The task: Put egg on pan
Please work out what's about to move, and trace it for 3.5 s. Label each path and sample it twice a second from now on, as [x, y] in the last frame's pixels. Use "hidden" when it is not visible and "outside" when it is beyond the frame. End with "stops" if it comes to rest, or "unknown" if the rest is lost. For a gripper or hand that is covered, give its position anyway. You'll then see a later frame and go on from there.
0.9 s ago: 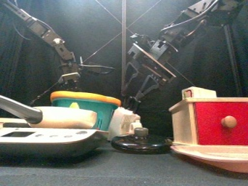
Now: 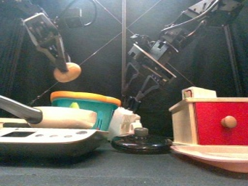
brown egg: [67, 72] [61, 82] [56, 90] [53, 97] [53, 97] [53, 97] [50, 106] [47, 113]
robot's left gripper: [68, 64] [52, 61] [48, 76] [46, 84] stops

